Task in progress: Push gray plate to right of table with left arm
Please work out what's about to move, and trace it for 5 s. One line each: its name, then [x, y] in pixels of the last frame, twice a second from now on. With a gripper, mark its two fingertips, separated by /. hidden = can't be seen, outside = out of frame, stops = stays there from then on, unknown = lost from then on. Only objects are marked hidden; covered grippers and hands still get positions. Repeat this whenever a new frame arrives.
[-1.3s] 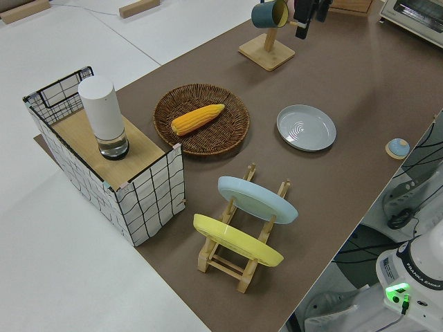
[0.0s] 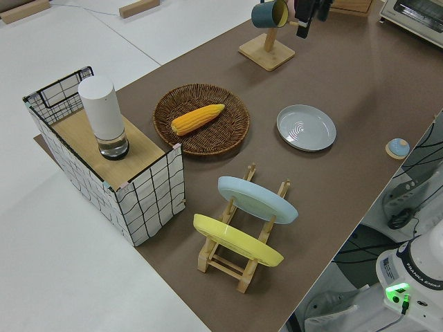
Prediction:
robot's left gripper: [320, 21]/[302, 37] [318, 22]/[301, 38] [319, 21]/[302, 38] [318, 32]/[302, 51] [318, 37]/[302, 57] [310, 63]/[295, 82] [303, 91]/[288, 111] [302, 111]/[289, 131] [303, 129]/[291, 149] [307, 138]/[295, 157] [306, 143]/[296, 159]

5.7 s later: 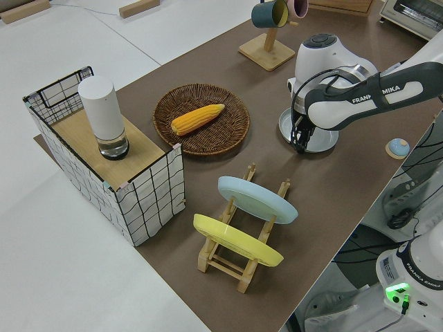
gray plate: [309, 129] [313, 127] [317, 124] [325, 118] [334, 111] [343, 104] [349, 98] [354, 93] [359, 88] [362, 85] [367, 81]
robot's left gripper: [303, 150]/[300, 153] [302, 149]/[301, 150] [306, 145]/[306, 145] [317, 137]/[316, 138] [327, 129]/[326, 130] [339, 121]/[339, 122] [345, 117]/[345, 117] [351, 110]/[350, 111] [354, 106]/[354, 106] [358, 102]/[358, 103] [364, 99]/[364, 100]

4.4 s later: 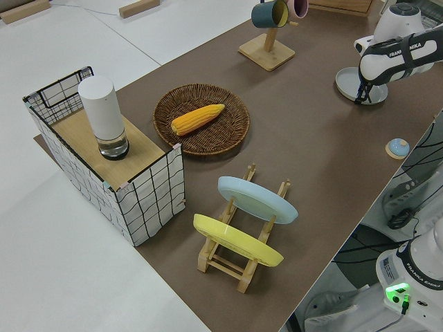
gray plate: [361, 86] [366, 82] [371, 79] [375, 77] stops
robot's left gripper: [357, 102]/[357, 103] [363, 100]/[363, 100] [367, 95]/[367, 96] [372, 93]/[372, 95] [378, 89]/[375, 101] [373, 62]/[366, 79] [345, 62]/[335, 76] [317, 64]/[303, 79] [311, 59]/[297, 76] [315, 52]/[297, 68] [318, 50]/[300, 66]

